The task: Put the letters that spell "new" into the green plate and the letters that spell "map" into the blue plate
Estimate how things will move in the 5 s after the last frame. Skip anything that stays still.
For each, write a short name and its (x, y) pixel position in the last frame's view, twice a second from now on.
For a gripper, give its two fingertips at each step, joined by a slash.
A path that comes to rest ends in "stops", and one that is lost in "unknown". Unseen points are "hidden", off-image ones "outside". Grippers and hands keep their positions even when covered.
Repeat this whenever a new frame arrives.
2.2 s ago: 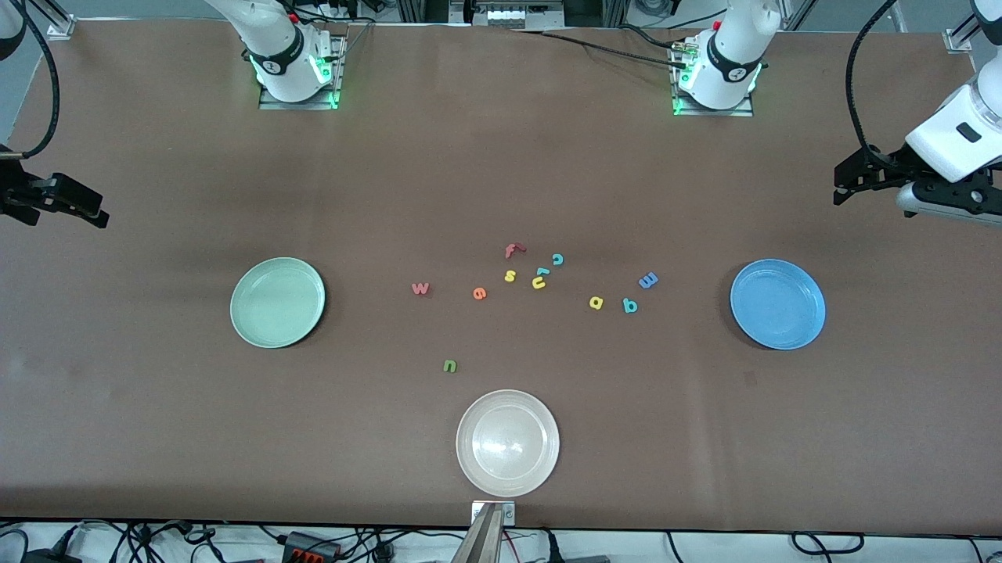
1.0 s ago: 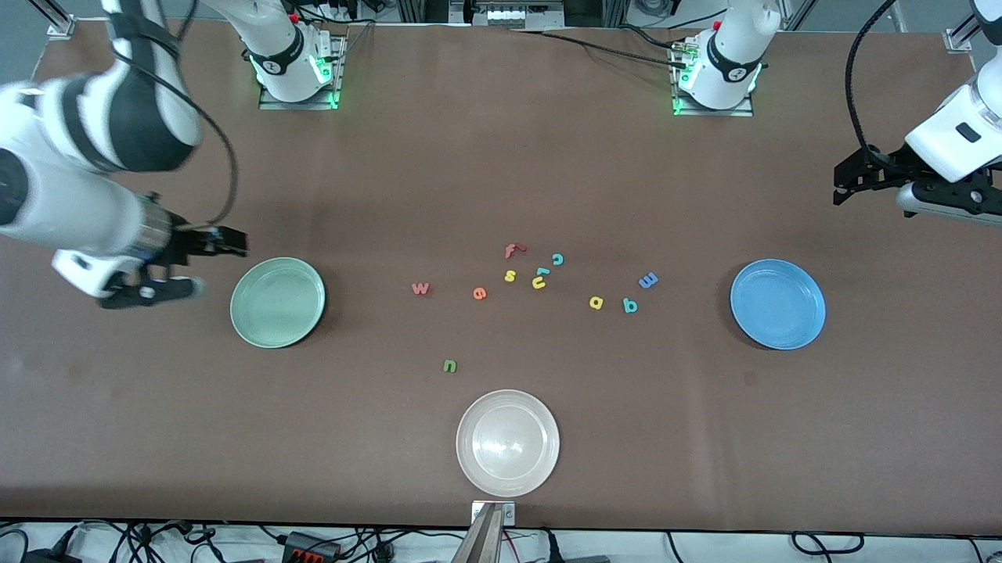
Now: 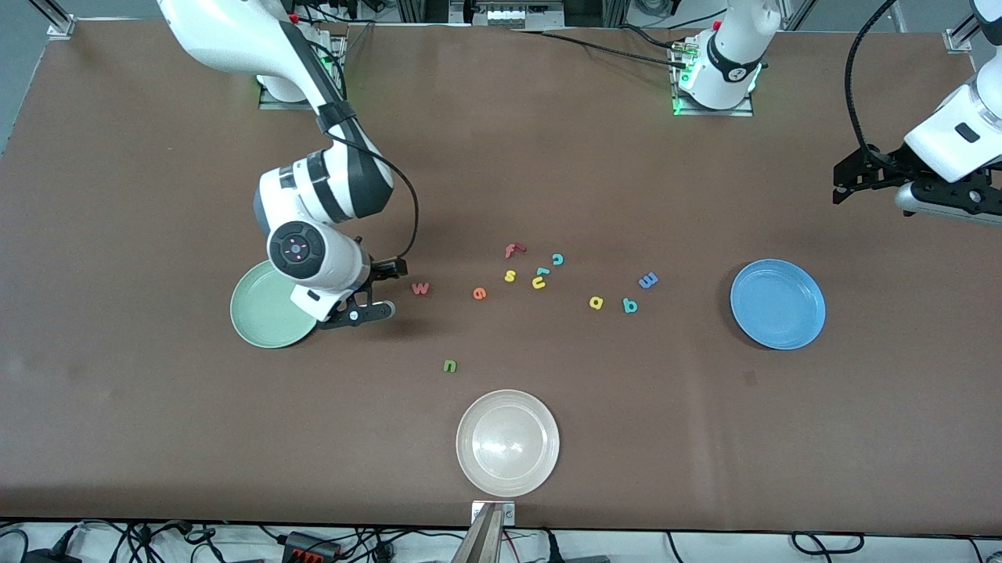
robot's left gripper: (836, 200)/(901, 211) (835, 200)/(900, 211) (835, 200)/(900, 211) (827, 205)/(890, 217) (744, 246)/(794, 262) (662, 291)/(708, 296) (619, 304)/(662, 303) (619, 307)/(654, 306) (620, 305)/(639, 305) (641, 305)/(653, 305) (747, 294)/(760, 295)
robot's right gripper: (353, 280)/(396, 274) (357, 281)/(400, 275) (362, 299)/(389, 265) (391, 301)/(400, 266) (415, 302)/(418, 273) (423, 303)/(425, 276) (421, 299)/(422, 283) (422, 295)/(422, 284) (375, 299)/(376, 288) (279, 301)/(284, 289) (268, 299)/(273, 288)

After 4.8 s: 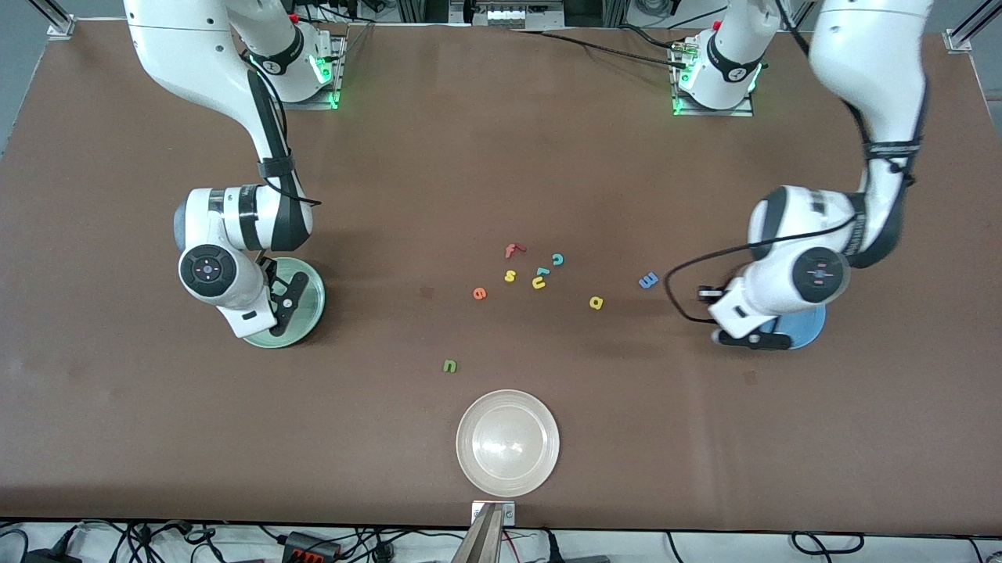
blue letter m: (648, 280) (648, 280) (648, 280) hidden hidden hidden hidden hidden hidden hidden (773, 288)
robot's left gripper: (714, 300)/(727, 301) (762, 292)/(775, 292) (723, 283)/(760, 288) (644, 260)/(682, 276) (639, 265)/(671, 284) (646, 277)/(656, 283) (674, 280)/(684, 286) (758, 284)/(771, 288) (775, 276)/(790, 280) (730, 276)/(771, 290) (639, 278)/(683, 287)
robot's right gripper: (266, 299)/(271, 288) (270, 306)/(282, 283) (308, 330)/(334, 295) (340, 342)/(376, 325) (380, 341)/(416, 339) (422, 346)/(451, 353) (429, 356)/(454, 362) (431, 361)/(454, 367) (436, 364)/(457, 369) (443, 364)/(460, 368) (446, 366)/(457, 368)

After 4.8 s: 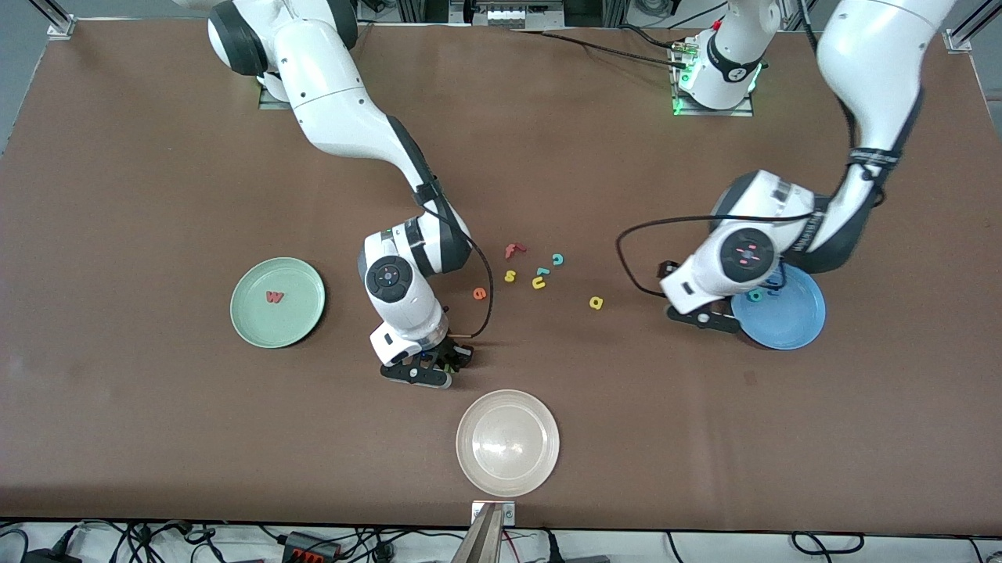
green letter n: (449, 366) (449, 366) (449, 366) hidden hidden hidden hidden hidden hidden (297, 297) (297, 297)
yellow letter a: (596, 302) hidden hidden hidden hidden hidden hidden hidden hidden (767, 310) (767, 310)
robot's left gripper: (671, 277)/(715, 286) (597, 282)/(638, 291) (576, 284)/(613, 294) (584, 297)/(603, 303) (600, 305)/(611, 309) (709, 300)/(723, 303) (777, 304)/(790, 308) (763, 304)/(795, 314) (778, 292)/(830, 308) (804, 259)/(862, 271) (839, 217)/(904, 220)
robot's right gripper: (446, 365)/(458, 368) (446, 366)/(457, 368) (446, 367)/(457, 368) (416, 351)/(428, 351) (320, 324)/(332, 323) (289, 285)/(301, 283) (293, 288)/(304, 286) (286, 296)/(309, 293) (352, 303)/(393, 290) (436, 292)/(462, 283) (467, 291)/(491, 281)

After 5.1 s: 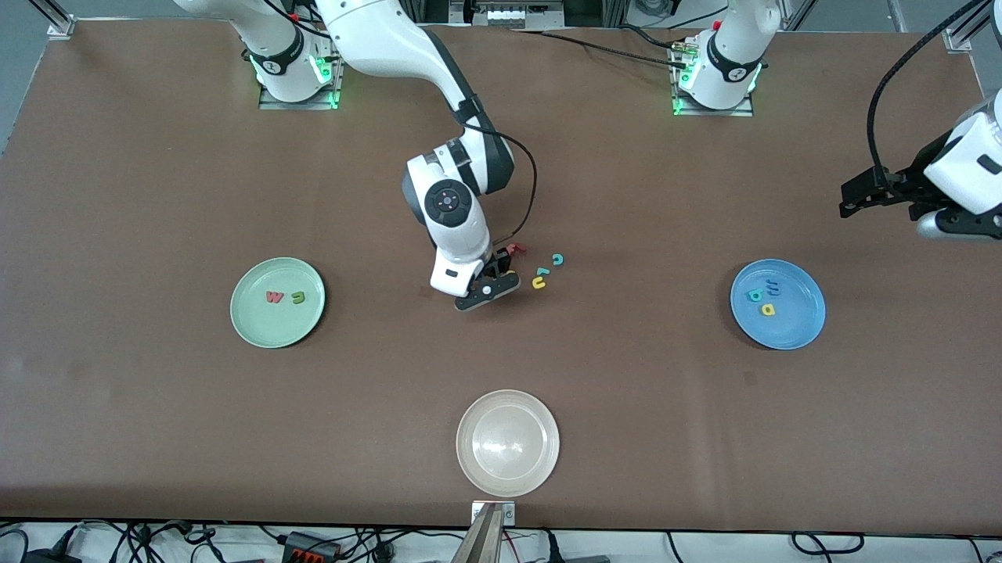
robot's right gripper: (473, 291)/(497, 280) (471, 297)/(495, 287) (472, 299)/(494, 289) (476, 298)/(490, 292) (458, 306)/(469, 302) (310, 311)/(323, 307) (286, 286)/(299, 282) (280, 278)/(297, 273) (254, 297)/(296, 282) (254, 303)/(297, 289) (237, 306)/(282, 298)

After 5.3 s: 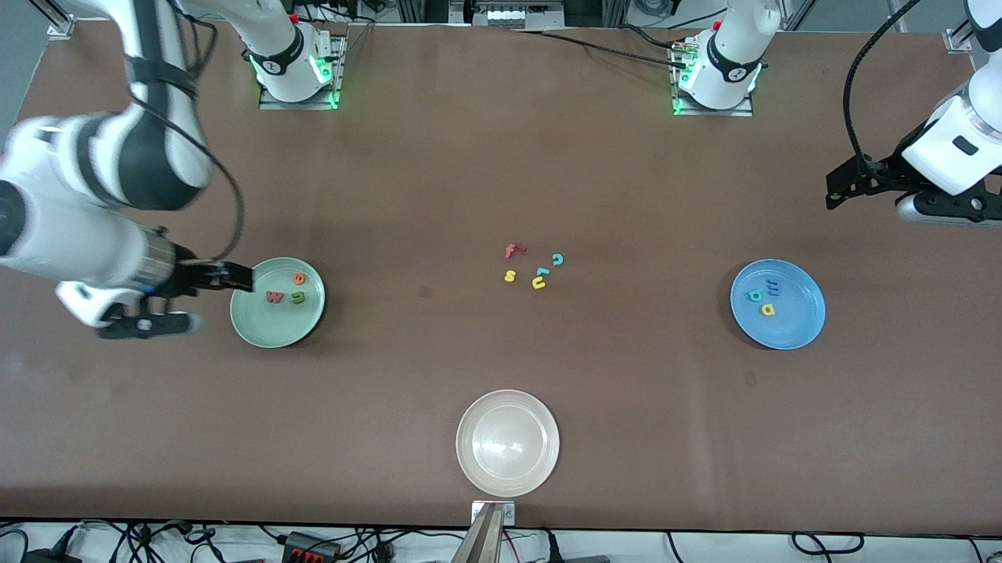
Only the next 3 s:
robot's right gripper: (198, 289)/(248, 286) (74, 240)/(123, 241) (26, 241)/(90, 245) (27, 238)/(87, 244) (36, 217)/(96, 222) (50, 202)/(108, 206) (51, 203)/(110, 207)

